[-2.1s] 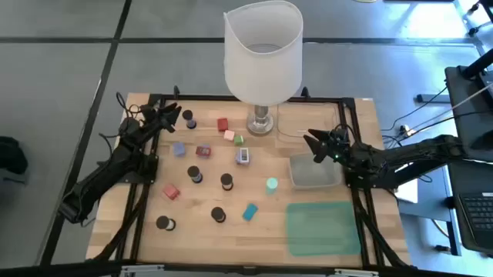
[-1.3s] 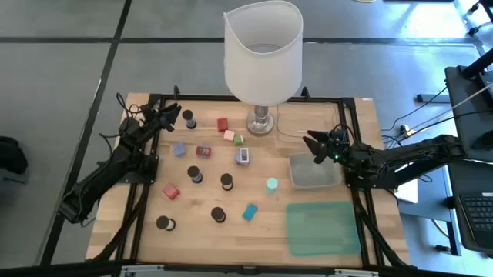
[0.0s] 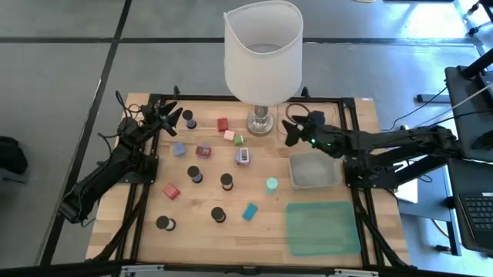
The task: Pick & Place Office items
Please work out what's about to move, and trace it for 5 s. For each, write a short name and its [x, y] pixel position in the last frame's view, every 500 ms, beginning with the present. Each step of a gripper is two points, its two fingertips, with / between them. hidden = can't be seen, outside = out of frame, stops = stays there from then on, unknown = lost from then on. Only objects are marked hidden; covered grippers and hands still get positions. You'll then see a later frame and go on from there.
robot's right gripper: [281, 120]/[290, 116] [263, 135]/[272, 132] [258, 145]/[268, 142] [246, 148]/[254, 148] [246, 148]/[254, 148] [243, 151]/[254, 150] [240, 151]/[251, 151] [238, 153]/[254, 154] [238, 156]/[254, 157] [235, 155]/[251, 156] [235, 156]/[251, 154]

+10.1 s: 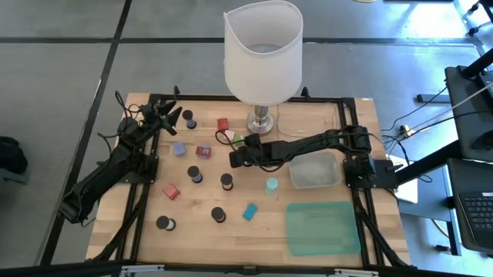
robot's right gripper: [238, 153]/[246, 151] [238, 152]/[245, 150] [241, 145]/[248, 143] [260, 134]/[268, 135] [284, 125]/[291, 127] [301, 117]/[308, 118] [301, 115]/[310, 116] [298, 114]/[306, 115] [291, 111]/[300, 111] [277, 129]/[293, 131] [258, 144]/[272, 140]

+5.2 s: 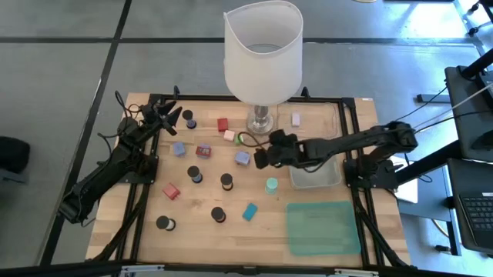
robot's right gripper: [255, 149]/[269, 142] [245, 160]/[255, 151] [241, 156]/[251, 144] [232, 150]/[244, 140] [231, 156]/[242, 146] [234, 159]/[245, 149] [236, 162]/[246, 151] [237, 164]/[247, 153] [237, 162]/[247, 152] [238, 160]/[246, 153] [238, 154]/[246, 148]

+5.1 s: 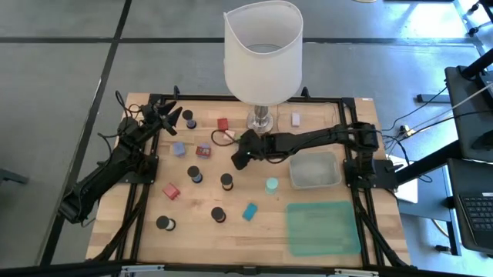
robot's right gripper: [239, 151]/[247, 145] [262, 145]/[272, 141] [288, 147]/[299, 145] [305, 161]/[315, 162] [311, 164]/[322, 167] [308, 167]/[319, 171] [305, 161]/[322, 166] [289, 161]/[309, 161] [267, 171]/[287, 167] [261, 183]/[281, 180] [261, 186]/[280, 181]

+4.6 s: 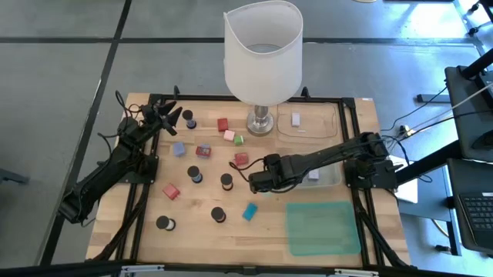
mint green bottle: [271, 185] hidden hidden hidden hidden hidden hidden hidden hidden [327, 219] hidden
robot's right gripper: [260, 182]/[280, 179] [261, 184]/[280, 180] [266, 183]/[275, 181] [271, 181]/[282, 180] [296, 188]/[306, 189] [322, 209]/[333, 213] [336, 210]/[347, 215] [333, 208]/[344, 212] [331, 209]/[343, 214] [332, 206]/[348, 213] [314, 193]/[331, 202]

